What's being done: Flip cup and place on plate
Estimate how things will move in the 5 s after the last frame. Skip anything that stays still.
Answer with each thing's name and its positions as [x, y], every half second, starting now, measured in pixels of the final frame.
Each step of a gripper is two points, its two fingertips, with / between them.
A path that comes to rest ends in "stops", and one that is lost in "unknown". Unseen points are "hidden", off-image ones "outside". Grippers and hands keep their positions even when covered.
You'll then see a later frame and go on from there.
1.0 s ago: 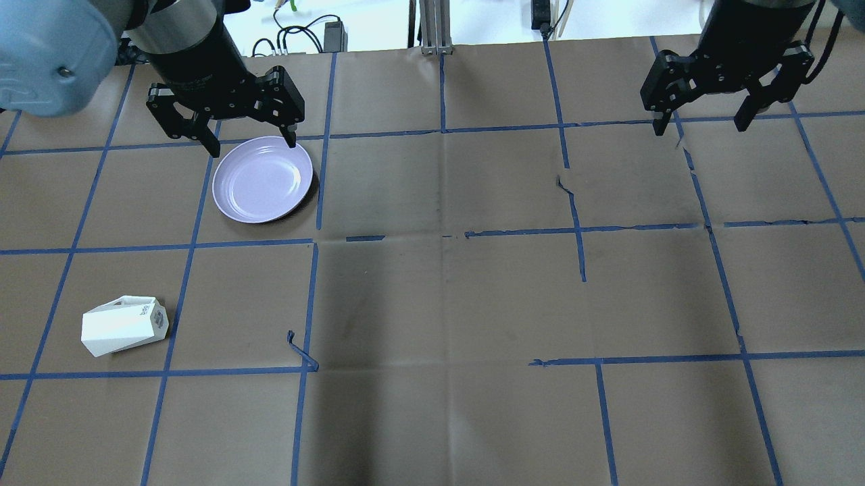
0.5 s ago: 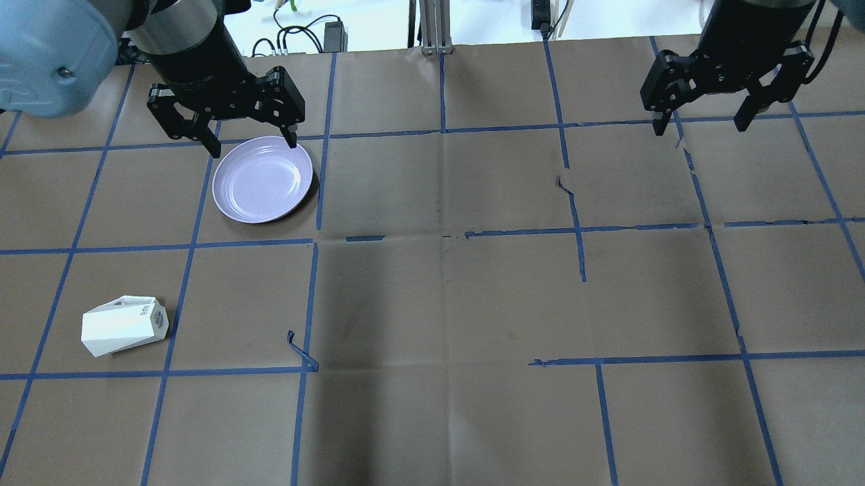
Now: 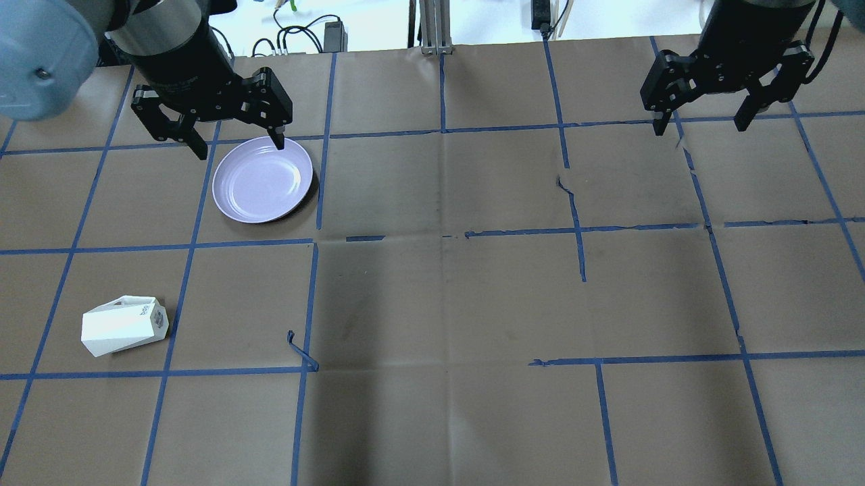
white faceted cup: [124, 325] [124, 325] [124, 325] [124, 325] [124, 325] [124, 325] [124, 325] [124, 325] [124, 325] [122, 323] [107, 314]
robot's left gripper: [207, 156]/[277, 147] [106, 177]/[176, 170] outside/[30, 216] outside outside/[13, 274] [55, 309]/[51, 297] [86, 324]/[70, 313] [95, 330]/[71, 317] [99, 327]/[82, 318] [92, 321]/[91, 321] [75, 313]/[74, 313]

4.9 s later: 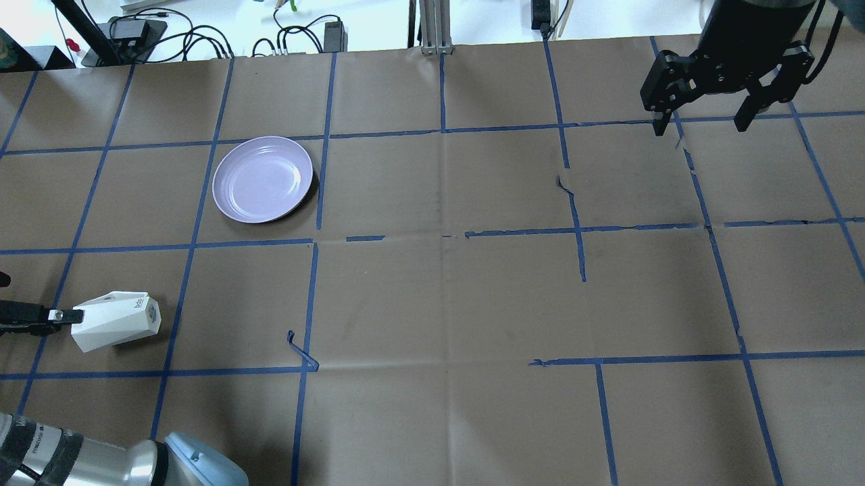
white faceted cup: [115, 320] [71, 288] [68, 246] [120, 186] [172, 163] [204, 169] [236, 175] [243, 177] [250, 179] [256, 178] [257, 177]
robot's left gripper: [81, 316]/[80, 316] [32, 281]/[31, 280] [28, 220]/[27, 219] [107, 159]/[107, 158] [191, 123]/[193, 123] [234, 123]/[236, 123] [252, 159]/[254, 159] [258, 169]/[260, 169] [254, 164]/[267, 165] [223, 140]/[271, 144] [193, 131]/[251, 134]

